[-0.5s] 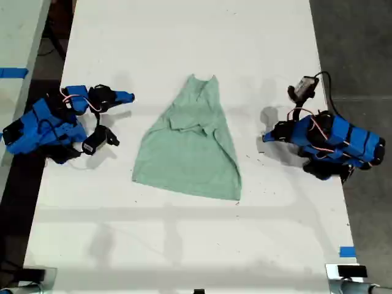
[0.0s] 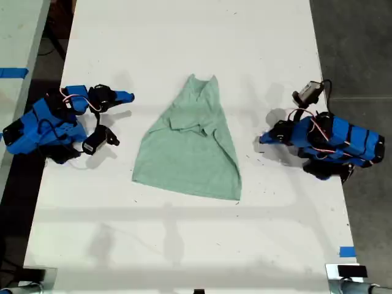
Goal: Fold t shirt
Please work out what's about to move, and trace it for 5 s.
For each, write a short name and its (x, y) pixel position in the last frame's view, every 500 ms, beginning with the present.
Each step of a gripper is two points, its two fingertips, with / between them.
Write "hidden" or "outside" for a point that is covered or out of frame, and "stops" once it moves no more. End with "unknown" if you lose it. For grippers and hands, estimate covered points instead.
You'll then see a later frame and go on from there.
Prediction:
green t-shirt: (191, 149) (191, 149) (191, 149) (199, 148) (194, 145) stops
robot's left gripper: (134, 98)/(134, 98) (134, 98)/(134, 98) (134, 98)/(134, 98) (134, 98)/(134, 98) (134, 98)/(134, 98) (134, 97)/(134, 97) (135, 109)/(136, 108) stops
robot's right gripper: (264, 142)/(263, 141) (263, 149)/(262, 149) (249, 172)/(233, 168) (252, 169)/(251, 169) (220, 153)/(220, 153) (231, 139)/(224, 138) (258, 159)/(257, 159) (261, 156)/(260, 157) stops

